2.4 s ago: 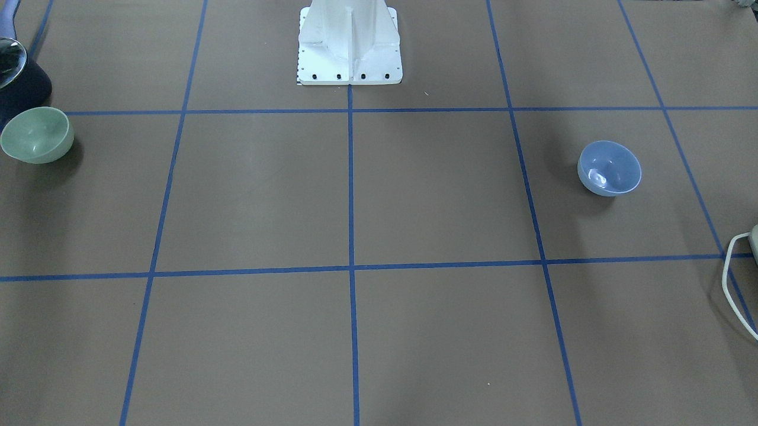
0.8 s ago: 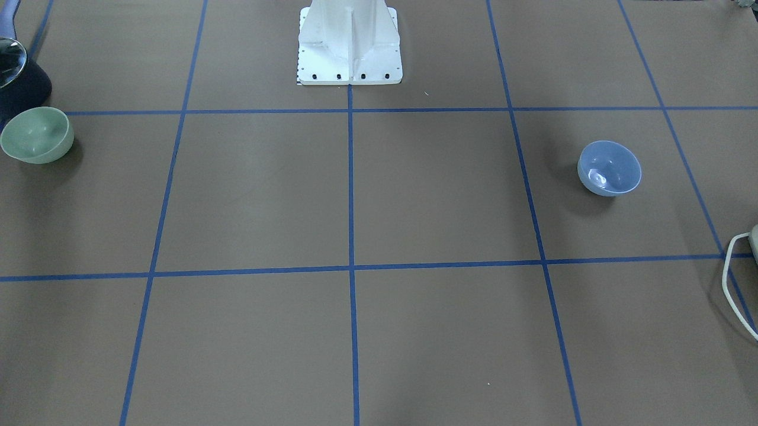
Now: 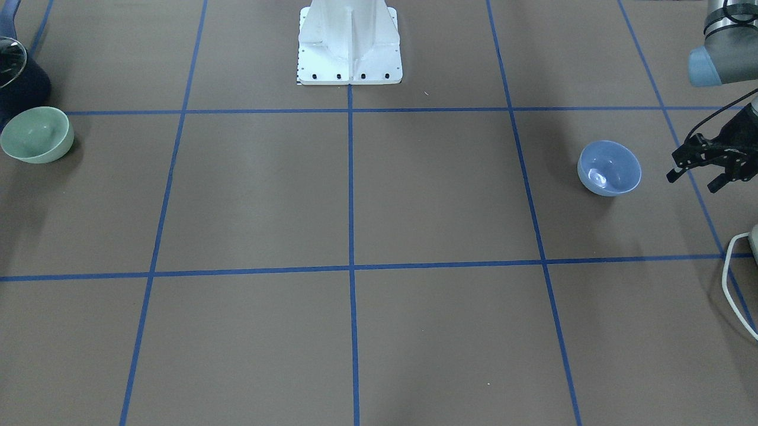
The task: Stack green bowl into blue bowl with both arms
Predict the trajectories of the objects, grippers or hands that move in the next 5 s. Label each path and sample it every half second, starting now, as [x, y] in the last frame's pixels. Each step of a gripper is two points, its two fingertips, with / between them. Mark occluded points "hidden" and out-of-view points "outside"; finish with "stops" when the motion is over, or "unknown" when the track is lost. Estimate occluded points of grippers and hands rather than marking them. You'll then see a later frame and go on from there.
green bowl: [37, 135] [37, 135] [37, 135] [37, 135] [37, 135] [37, 135] [47, 147] [61, 164] [82, 182] [123, 201] [156, 203]
blue bowl: [609, 168] [609, 168] [609, 168] [609, 168] [609, 168] [609, 168] [571, 177] [518, 190] [459, 198] [382, 192] [363, 195]
robot's left gripper: [708, 191]/[669, 181] [673, 186]/[637, 178] [655, 184]/[620, 175] [650, 184]/[615, 175] [648, 184]/[616, 176] [635, 185]/[624, 182] [625, 186]/[623, 185] [577, 204]/[575, 204] [478, 207]/[477, 207] [410, 198]/[408, 198] [389, 199]/[387, 199]
robot's right gripper: outside outside [17, 138]/outside [23, 140]/outside [24, 141]/outside [14, 145]/[6, 147] [13, 149]/[11, 149] [30, 163]/[28, 163] [52, 188]/[49, 188] [93, 204]/[91, 204] [129, 206]/[127, 206]

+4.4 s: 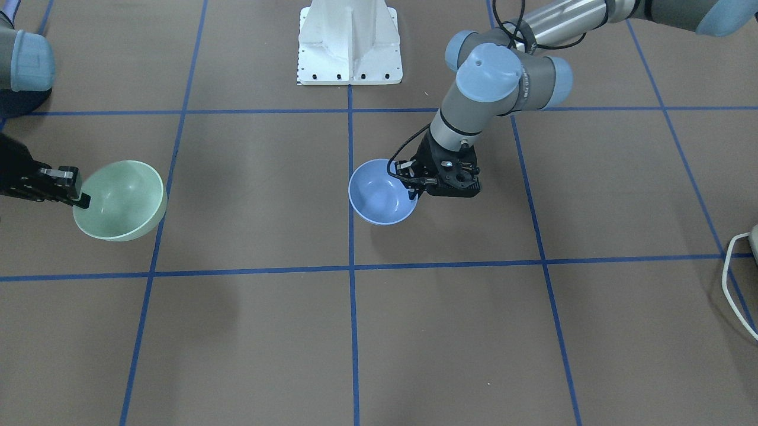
green bowl: [120, 201] [152, 203] [187, 202] [223, 199] [261, 195] [312, 187] [356, 178] [359, 174] [356, 179] [353, 188] [354, 189]
blue bowl: [384, 192] [365, 194] [357, 195] stops
robot's left gripper: [414, 198]/[412, 198] [390, 200]/[388, 200] [385, 196]/[383, 196] [394, 194]/[373, 192] [513, 201]/[471, 191] [685, 200]/[639, 185] outside/[734, 179] outside outside outside outside
robot's right gripper: [87, 204]/[85, 204] [127, 206]/[125, 206] [134, 206]/[132, 206] [144, 205]/[141, 205] [235, 198]/[233, 197] [303, 197]/[301, 197] [328, 181]/[326, 181] [332, 175]/[330, 175] [325, 185]/[322, 185] [322, 193]/[320, 193] [327, 196]/[325, 196]

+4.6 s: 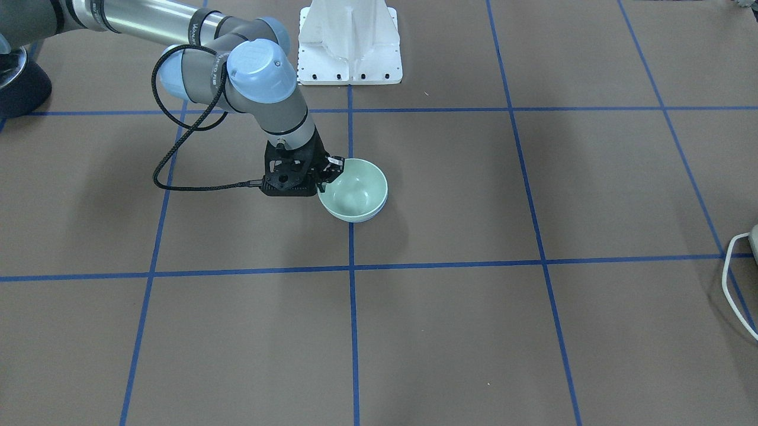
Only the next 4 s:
robot's right gripper: [323, 194]/[321, 194] [327, 196]/[324, 196] [327, 194]/[325, 194] [329, 193]/[327, 193] [328, 195]/[319, 195] [304, 227]/[261, 226] [112, 284]/[57, 288] outside outside

